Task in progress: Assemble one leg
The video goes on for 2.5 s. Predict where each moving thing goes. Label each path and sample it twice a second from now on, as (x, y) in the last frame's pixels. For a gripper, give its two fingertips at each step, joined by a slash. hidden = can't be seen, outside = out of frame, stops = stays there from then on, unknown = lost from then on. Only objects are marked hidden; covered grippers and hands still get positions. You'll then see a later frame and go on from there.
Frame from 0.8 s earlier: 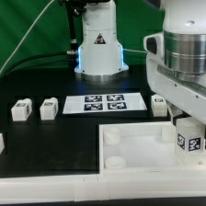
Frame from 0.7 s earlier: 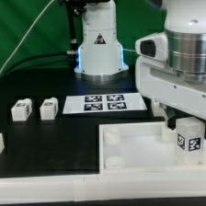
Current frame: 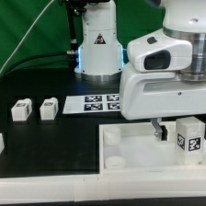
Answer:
white table leg with tags: (190, 141) (189, 141) (188, 141) (184, 141) (169, 139) (156, 137)
white square tabletop: (153, 150) (152, 150) (152, 150) (147, 148) (134, 140) (126, 133)
gripper: (168, 136)/outside (167, 139)/outside (178, 137)/(196, 135) (177, 136)/(197, 137) (164, 131)/(182, 138) (147, 124)/(157, 136)

